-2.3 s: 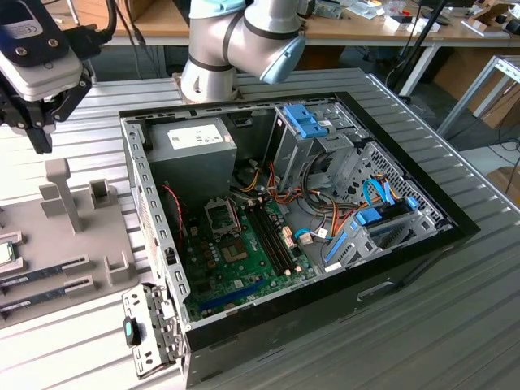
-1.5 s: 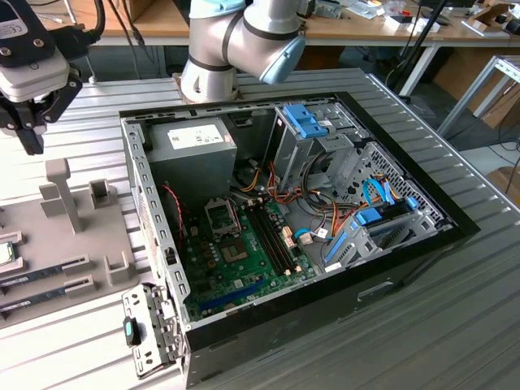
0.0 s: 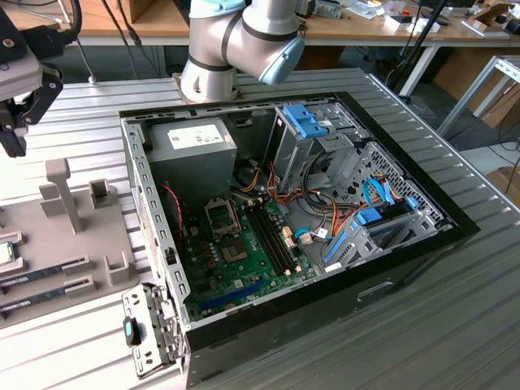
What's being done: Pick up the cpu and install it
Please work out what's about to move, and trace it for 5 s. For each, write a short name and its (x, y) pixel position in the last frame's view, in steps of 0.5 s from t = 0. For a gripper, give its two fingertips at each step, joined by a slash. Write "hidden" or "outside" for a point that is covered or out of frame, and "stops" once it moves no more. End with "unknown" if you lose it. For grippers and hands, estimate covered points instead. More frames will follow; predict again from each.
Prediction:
gripper: (20, 150)/(20, 150) (15, 150)/(14, 151) (10, 151)/(9, 151) (6, 152)/(5, 152) (0, 152)/outside outside outside outside outside outside outside

